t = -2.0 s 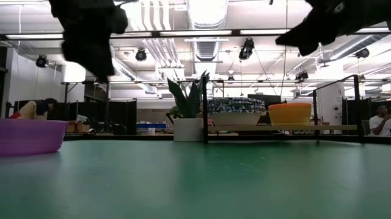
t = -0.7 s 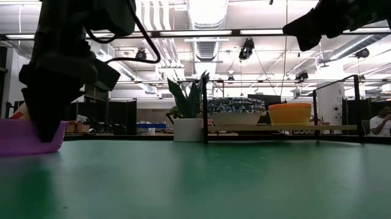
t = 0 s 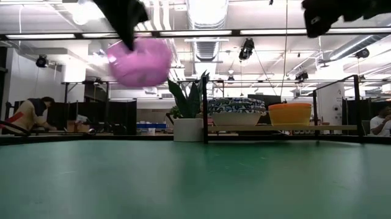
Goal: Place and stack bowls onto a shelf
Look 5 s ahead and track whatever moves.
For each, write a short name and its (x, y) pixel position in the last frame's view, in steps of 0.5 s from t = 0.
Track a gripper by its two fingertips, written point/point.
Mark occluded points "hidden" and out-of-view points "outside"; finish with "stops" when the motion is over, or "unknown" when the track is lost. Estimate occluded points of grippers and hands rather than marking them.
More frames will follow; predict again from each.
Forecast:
purple plastic bowl: (139, 62) (227, 21) (246, 40) (265, 58) (273, 64) (282, 69) (281, 78) (281, 89) (289, 105) (290, 109) (290, 109)
robot's left gripper: (126, 55)/(126, 54) (214, 19)/(214, 19) (254, 49)/(254, 49) (268, 59)/(268, 59) (277, 62)/(277, 62) (287, 68)/(287, 68) (288, 82)/(288, 82) (287, 84)/(287, 84) (285, 83)/(287, 84) (278, 77)/(282, 78) (237, 77)/(238, 76)
robot's right gripper: (301, 5)/(301, 5) outside outside outside outside outside outside outside outside outside outside

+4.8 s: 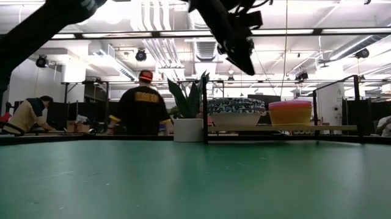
robot's left gripper: (252, 74)/(254, 74) (205, 71)/(205, 70) (150, 32)/(148, 27) (110, 40)/(107, 35) (95, 41)/(91, 34) (99, 58)/(96, 52) (102, 68)/(97, 62) (103, 74)/(99, 70) stops
robot's right gripper: outside outside (293, 6)/(293, 6) (299, 21)/(299, 21) (313, 21)/(313, 21) (316, 38)/(316, 38) (316, 56)/(316, 56) (314, 59)/(314, 59) stops

